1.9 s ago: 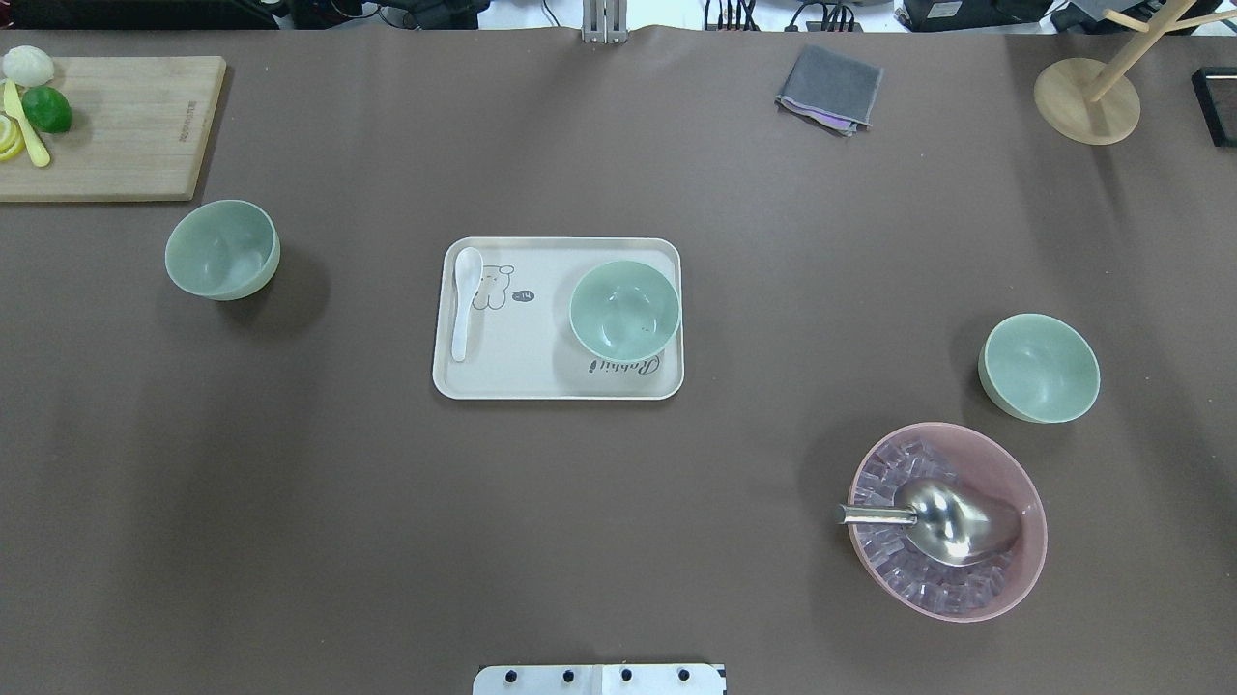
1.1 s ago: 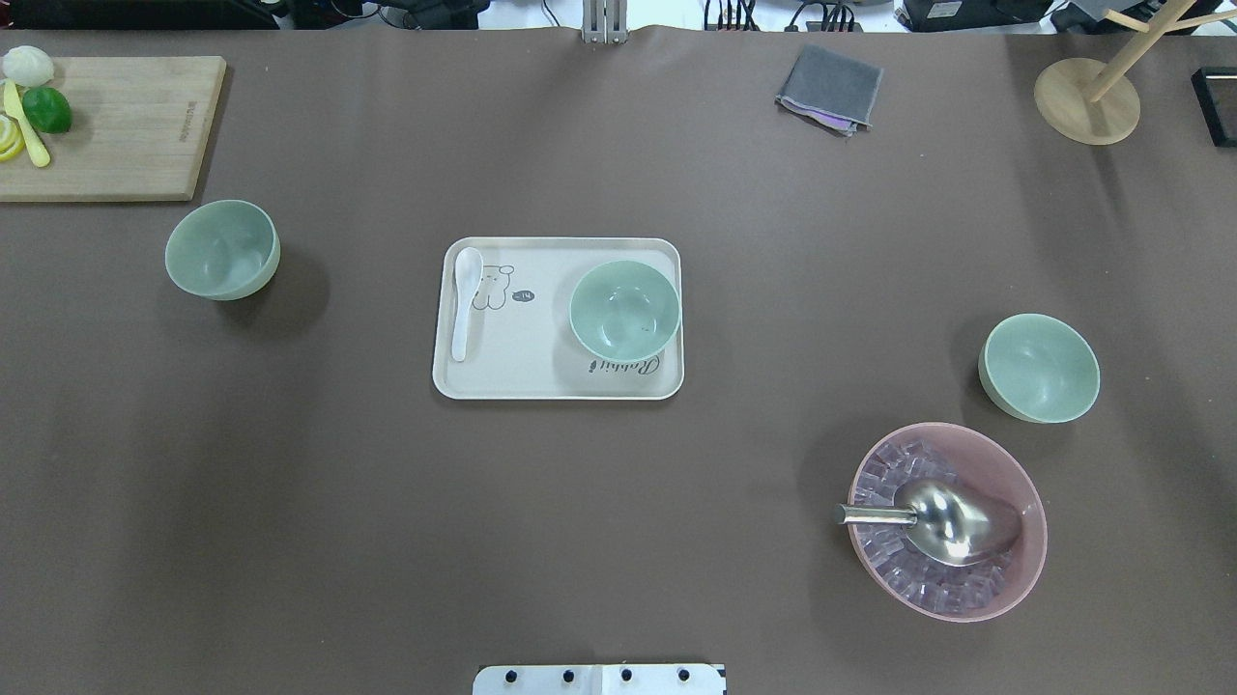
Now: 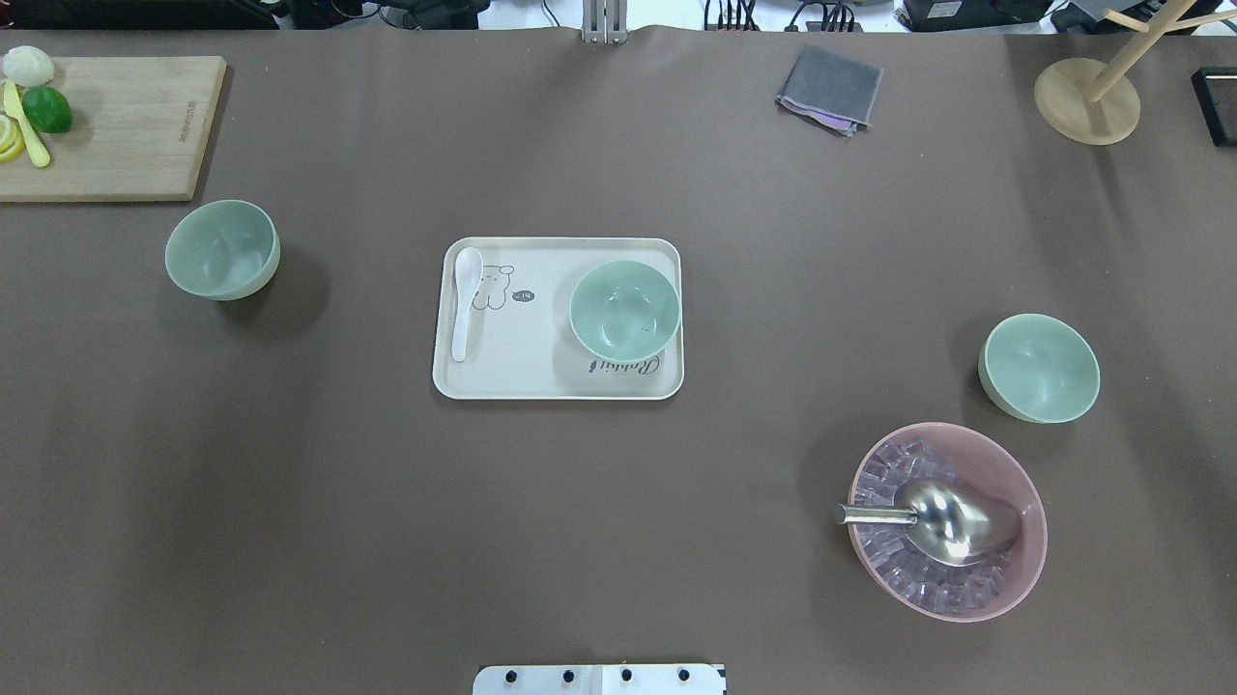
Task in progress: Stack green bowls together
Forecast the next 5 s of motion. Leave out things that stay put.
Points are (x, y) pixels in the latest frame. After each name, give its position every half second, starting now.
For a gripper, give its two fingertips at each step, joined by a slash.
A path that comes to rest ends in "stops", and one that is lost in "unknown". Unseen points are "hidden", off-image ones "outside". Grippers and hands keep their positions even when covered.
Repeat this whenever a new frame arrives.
robot's left gripper: outside outside outside outside outside (60, 199)/(138, 190) (142, 249)/(210, 244) (142, 258)/(204, 257) (151, 263)/(195, 263) stops

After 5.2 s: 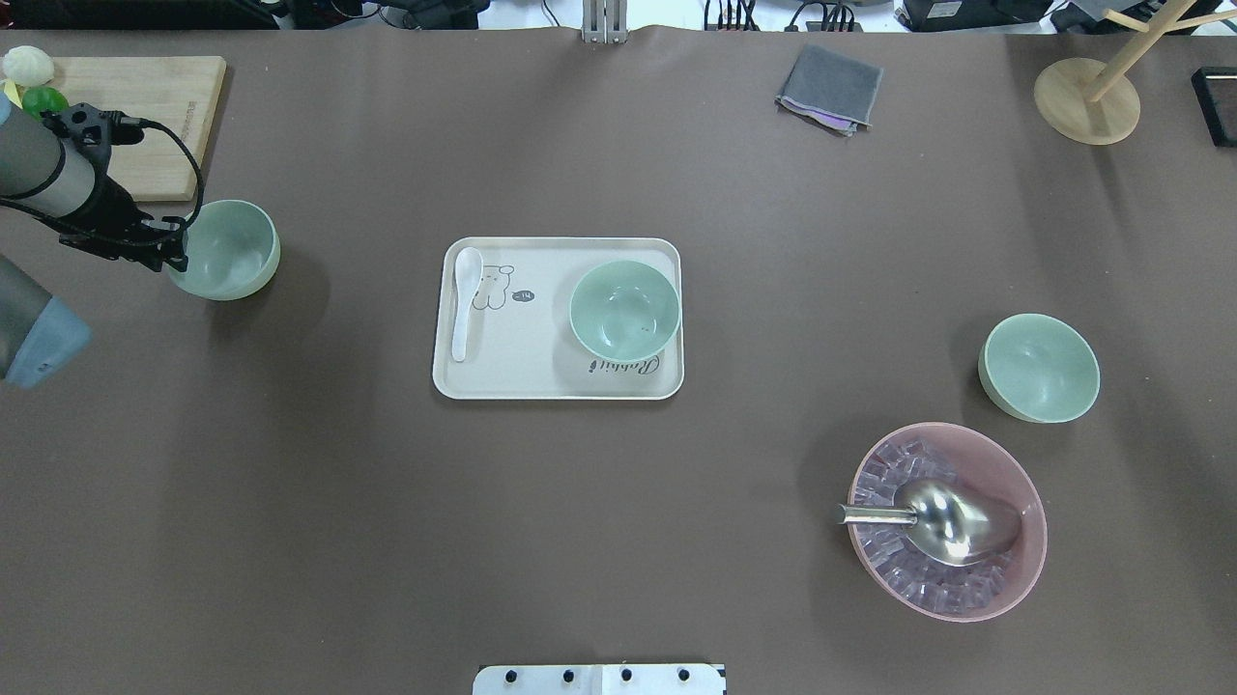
green bowl: (222, 249) (223, 255) (224, 259) (221, 248) (229, 208) (256, 172) (267, 162) (280, 153) (314, 159) (349, 166) (374, 170)
robot's left gripper: (160, 267)/(184, 267) (165, 267)/(179, 267) (171, 264)/(175, 264) (161, 242)/(164, 242) (171, 206)/(174, 206) (200, 172)/(204, 172) (211, 161)/(215, 161) (215, 159)/(219, 158) (259, 166)/(263, 165) (302, 179)/(306, 178) (313, 181)/(317, 180)
robot's right gripper: outside outside outside outside (1202, 196)/outside (1106, 254)/(1187, 258) (1086, 345)/(1161, 350) (1063, 370)/(1135, 374) (1055, 371)/(1123, 375) (1061, 375)/(1108, 378) (1074, 378)/(1092, 379)

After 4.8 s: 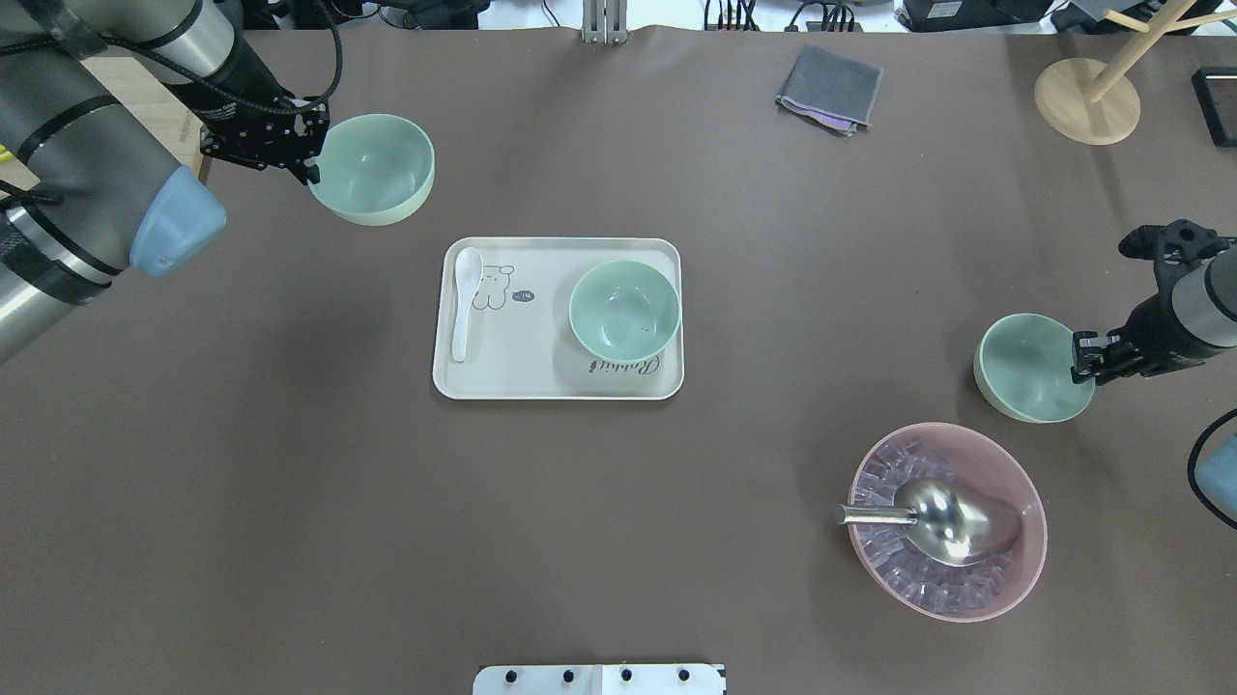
green bowl: (371, 170) (378, 169) (385, 168) (397, 167) (452, 180) (504, 197) (578, 251) (607, 286) (626, 291) stops
green bowl: (1034, 369) (1035, 371) (1036, 373) (1034, 373) (1039, 340) (1044, 316) stops
robot's left gripper: (310, 179)/(314, 178) (317, 184)/(321, 183) (323, 181)/(327, 180) (342, 177)/(346, 176) (381, 192)/(385, 191) (469, 225)/(473, 223) (514, 266)/(518, 265) (545, 298)/(549, 297) (566, 304)/(569, 303) stops
robot's right gripper: (1072, 378)/(1094, 379) (1077, 379)/(1092, 380) (1081, 381)/(1091, 381) (1083, 378)/(1086, 378) (1091, 341)/(1095, 342) (1095, 325)/(1098, 326) (1093, 323)/(1097, 323) stops

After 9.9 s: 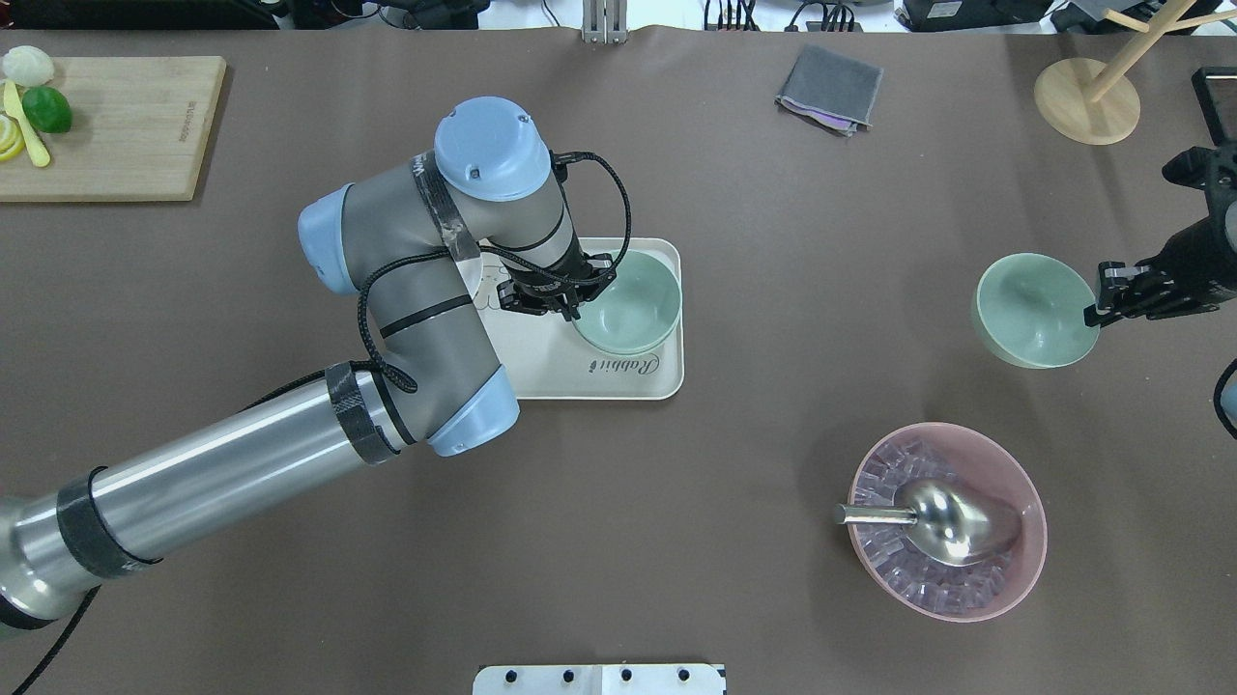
green bowl: (1036, 309) (1036, 309) (1032, 306) (967, 267) (902, 228) (804, 231) (719, 243) (672, 250) (648, 257) (631, 272) (626, 279)
robot's left gripper: (569, 313)/(573, 312) (571, 312)/(575, 311) (549, 310)/(598, 296) (493, 260)/(565, 236) (339, 208)/(416, 203) (271, 177)/(352, 175) stops
robot's right gripper: (1086, 320)/(1090, 321) (1087, 321)/(1090, 321) (1086, 321)/(1090, 321) (1059, 298)/(1062, 299) (983, 229)/(987, 230) (873, 241)/(877, 242) (773, 250)/(777, 251) (731, 257)/(735, 257) (702, 261)/(706, 261) (683, 281)/(687, 282) (678, 286)/(682, 286)

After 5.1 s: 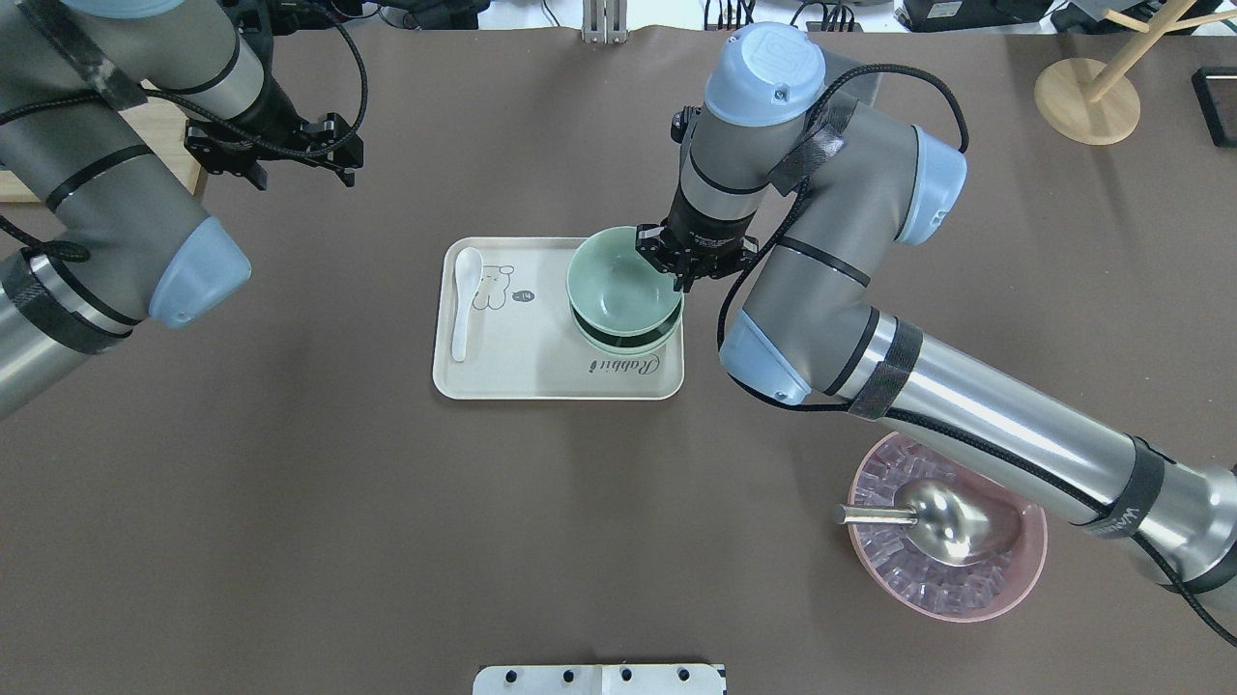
robot's right gripper: (679, 286)/(683, 287) (679, 289)/(683, 290) (680, 292)/(683, 292) (679, 294)/(683, 294) (678, 295)/(682, 296) (678, 297)/(682, 297) (678, 298)/(682, 298) (678, 299)/(683, 299) (649, 295)/(711, 300) (639, 281)/(713, 289) (736, 237)/(821, 250)

